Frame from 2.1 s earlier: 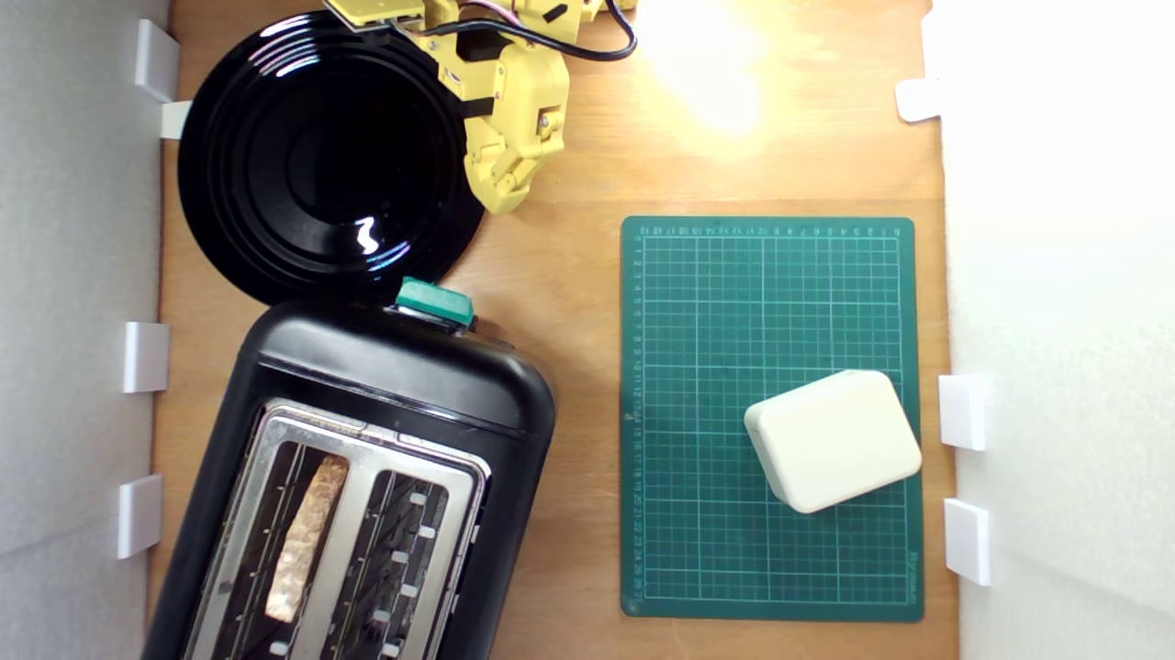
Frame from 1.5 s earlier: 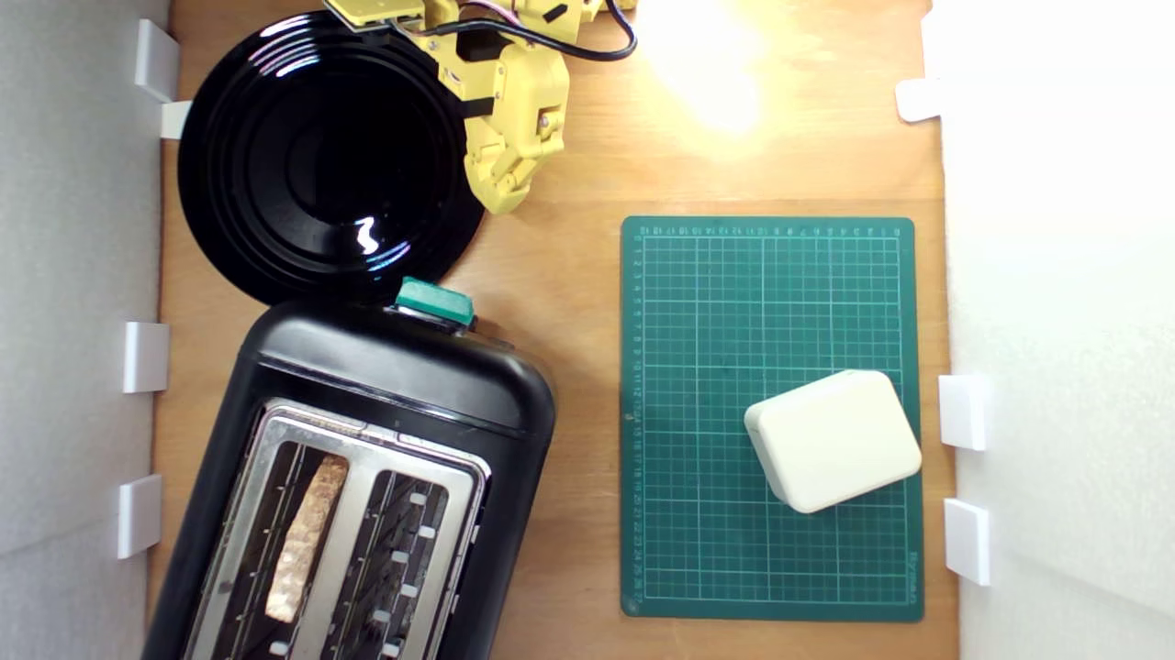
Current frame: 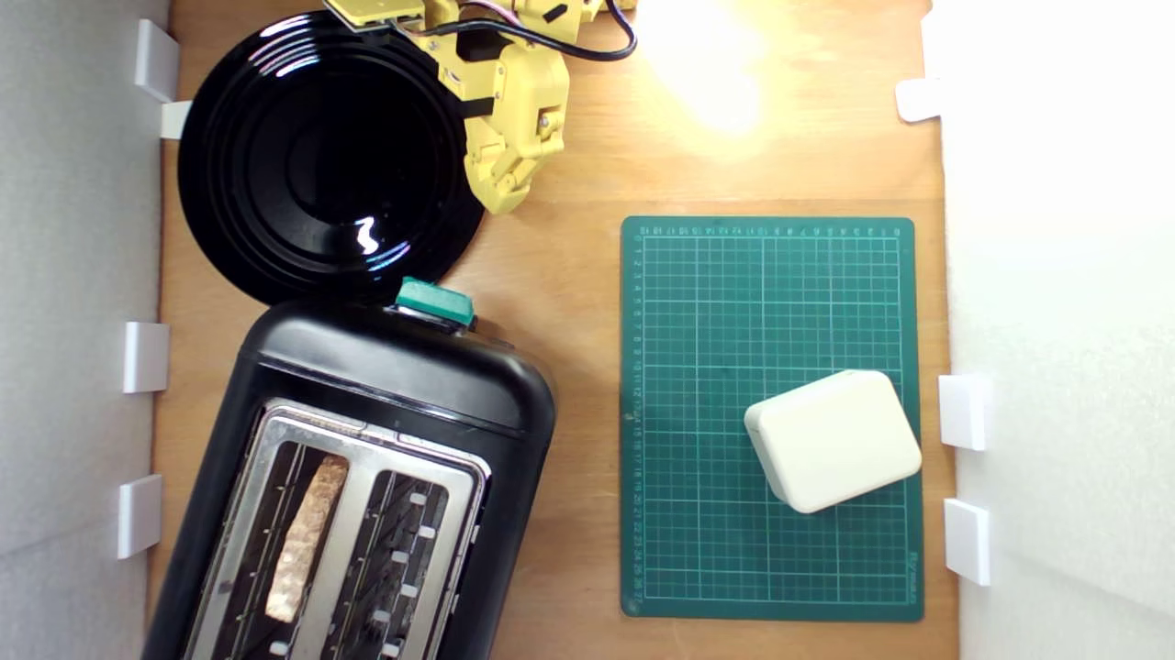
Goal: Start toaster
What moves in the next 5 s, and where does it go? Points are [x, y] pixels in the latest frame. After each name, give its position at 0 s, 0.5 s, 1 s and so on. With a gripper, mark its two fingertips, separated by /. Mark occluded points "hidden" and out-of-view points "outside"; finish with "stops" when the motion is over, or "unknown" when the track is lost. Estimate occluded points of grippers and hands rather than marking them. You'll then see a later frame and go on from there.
slice of bread: [307, 539] [307, 539] [307, 539] [307, 539] [307, 539] [307, 539] [307, 539] [307, 539] [313, 534] [321, 528] [334, 517]
yellow robot gripper: [490, 207]/[501, 211] [486, 206]/[497, 211] [481, 206]/[494, 211] [467, 197]/[481, 203] [427, 212]/[443, 218] [402, 244]/[420, 253] [408, 274]/[425, 282] [420, 302]/[437, 308] [428, 310]/[444, 315] [435, 312]/[450, 317] [444, 308]/[459, 313]

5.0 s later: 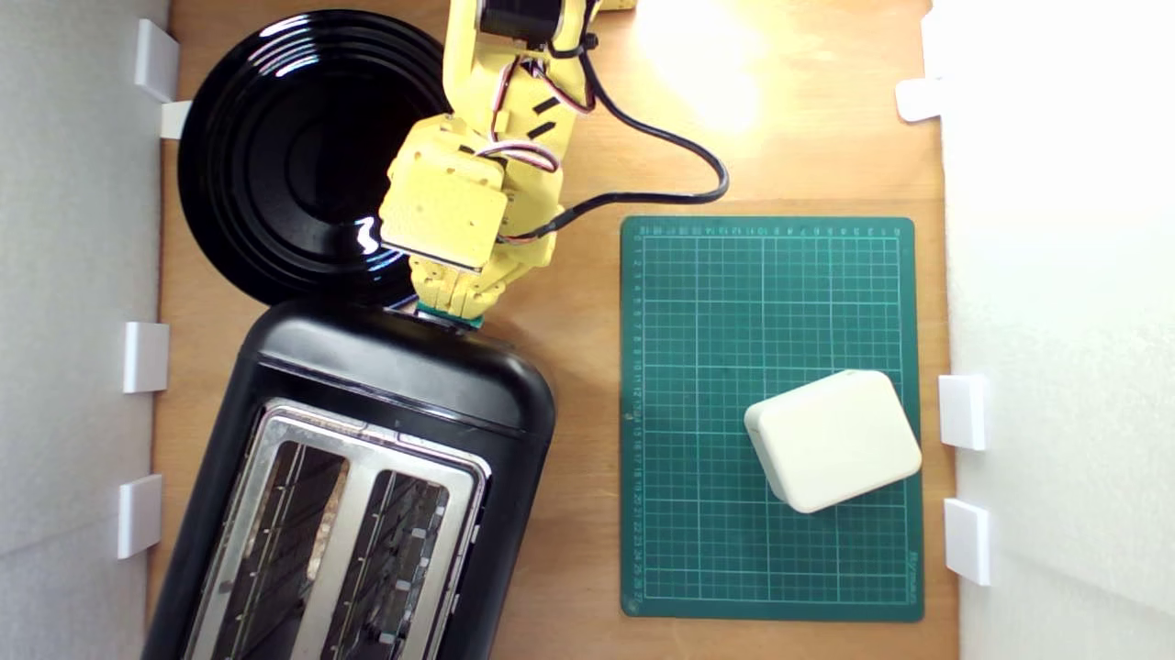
yellow robot gripper: [444, 308]/[459, 313] [451, 318]/[466, 323] [457, 326]/[472, 330] [455, 325]/[470, 329] [453, 325]/[468, 328] [451, 324]/[466, 328] [445, 321]/[460, 325] [431, 313]/[445, 318] [438, 320]/[453, 326] [445, 268]/[462, 273] [462, 221]/[478, 227]

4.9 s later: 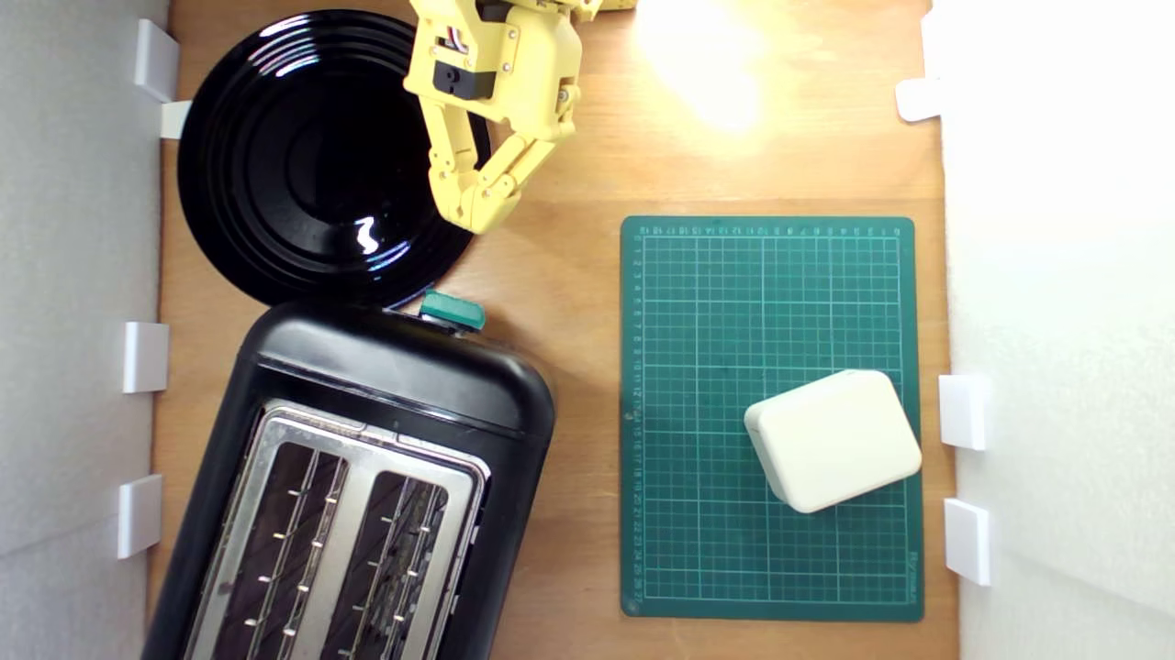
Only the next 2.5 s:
yellow robot gripper: [459, 226]/[476, 231] [476, 203]/[488, 209] [487, 207]/[499, 211] [497, 220]/[510, 224] stops

